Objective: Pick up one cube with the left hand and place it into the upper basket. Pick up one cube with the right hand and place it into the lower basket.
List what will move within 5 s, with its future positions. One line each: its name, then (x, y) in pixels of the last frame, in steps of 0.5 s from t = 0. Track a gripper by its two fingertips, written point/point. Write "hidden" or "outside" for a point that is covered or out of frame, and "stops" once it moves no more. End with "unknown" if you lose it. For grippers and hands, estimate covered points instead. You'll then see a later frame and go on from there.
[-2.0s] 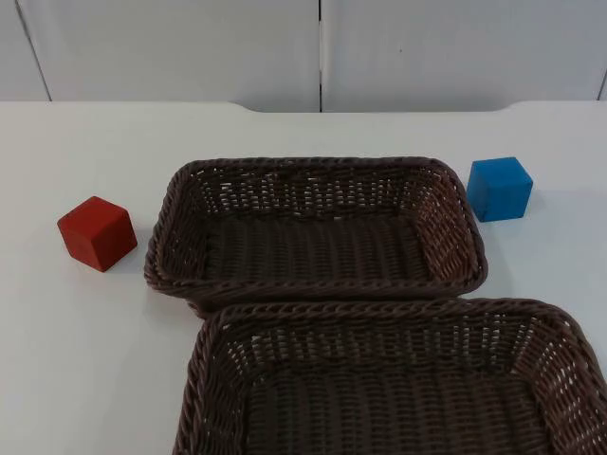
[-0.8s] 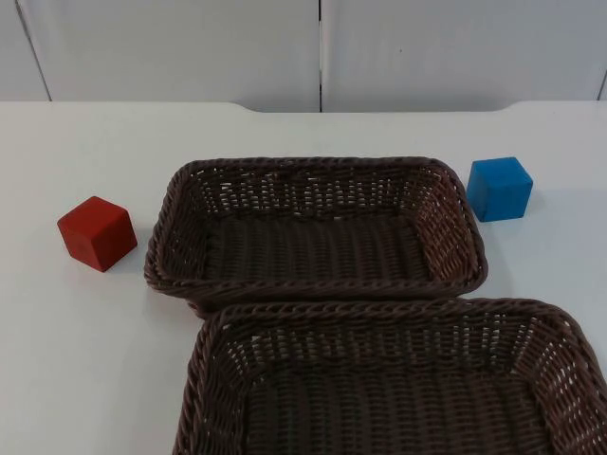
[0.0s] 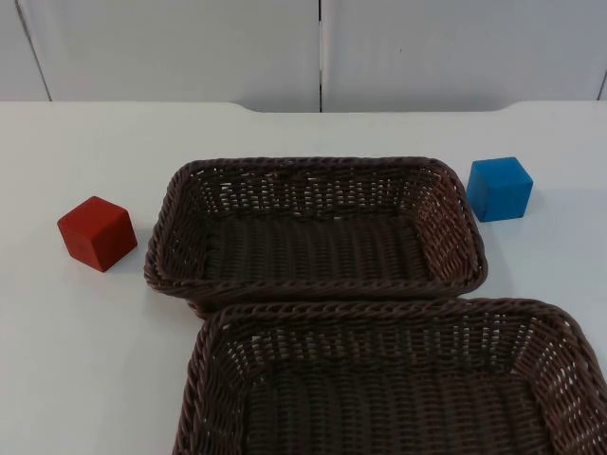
left gripper: outside outside outside outside (72, 46)/(0, 45) (104, 112)/(0, 110) (120, 155)/(9, 157) (125, 205)/(22, 195) (122, 231)/(37, 208) (125, 250)/(54, 214) (123, 247)/(58, 214)

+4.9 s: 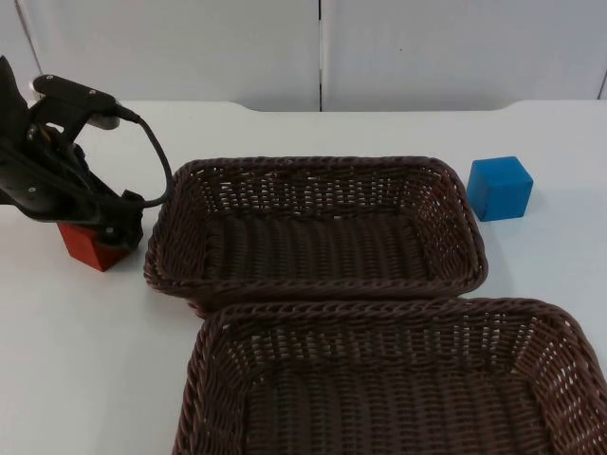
red cube: (97, 233) (87, 237) (69, 193) (46, 119) (36, 76) (88, 80) (195, 93) (233, 102) (235, 104) (260, 152) (272, 182)
left gripper: (126, 247)/(57, 213) (112, 244)/(61, 218) (91, 196)/(48, 175) (66, 119)/(24, 101) (58, 74)/(14, 57) (112, 81)/(65, 60) (218, 97)/(173, 71) (254, 109)/(214, 80) (255, 111)/(216, 82) (275, 158)/(245, 130) (285, 169)/(252, 137)

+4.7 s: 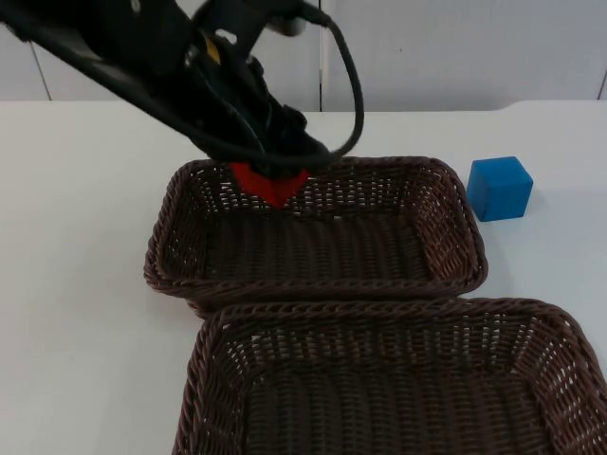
red cube: (269, 171) (274, 190) (278, 209) (283, 228) stops
left gripper: (283, 177)/(256, 150) (287, 164)/(250, 128) (291, 150)/(243, 107) (296, 136)/(237, 85) outside outside outside outside outside outside outside

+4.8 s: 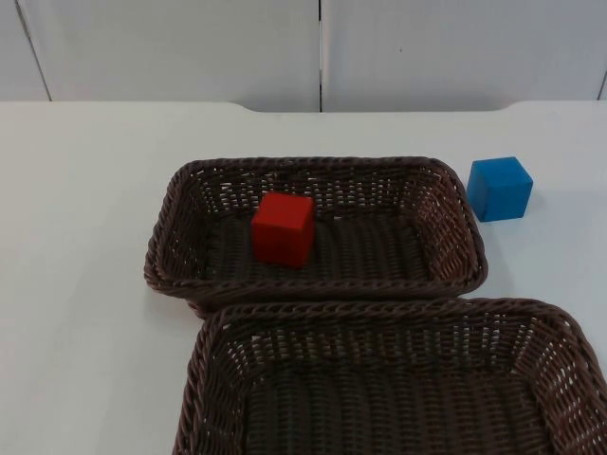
blue cube: (499, 189) (499, 189) (499, 189) (499, 189) (499, 189) (499, 189) (499, 189) (499, 189) (499, 189) (511, 174) (560, 71)
right gripper: outside outside outside outside (574, 114)/(605, 109) (522, 127)/(605, 118) (484, 166)/(577, 155) (462, 190)/(548, 172) (465, 199)/(540, 191) (486, 186)/(544, 171) (530, 87)/(599, 66)

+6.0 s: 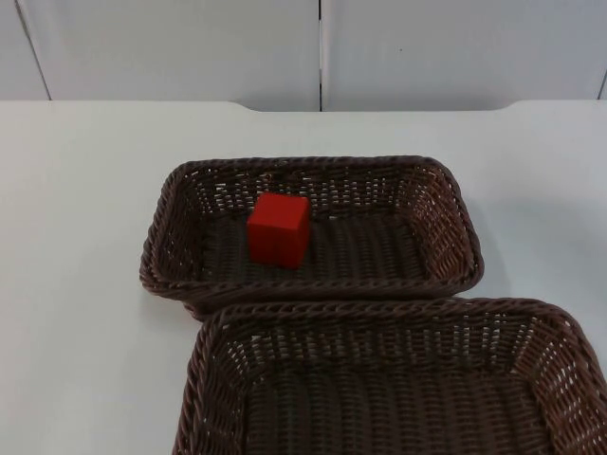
blue cube: hidden hidden hidden (590, 134) (551, 162) (497, 219) (419, 321) (410, 364) (417, 392) (424, 421) (424, 421)
right gripper: outside outside outside (575, 160)/(601, 123) (526, 199)/(572, 148) (469, 263)/(524, 204) (401, 362)/(447, 307) (379, 374)/(436, 315) (370, 365)/(441, 299) (360, 355)/(446, 282) (391, 188)/(493, 121)

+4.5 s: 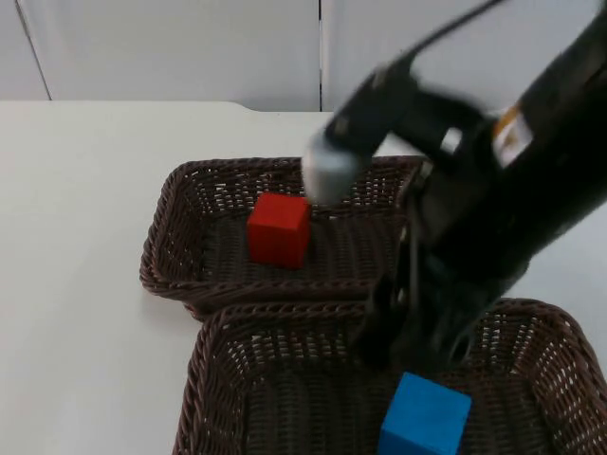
right gripper: (360, 355)/(446, 282) (391, 188)/(493, 121) (446, 71)/(569, 14) outside outside outside outside outside outside outside outside

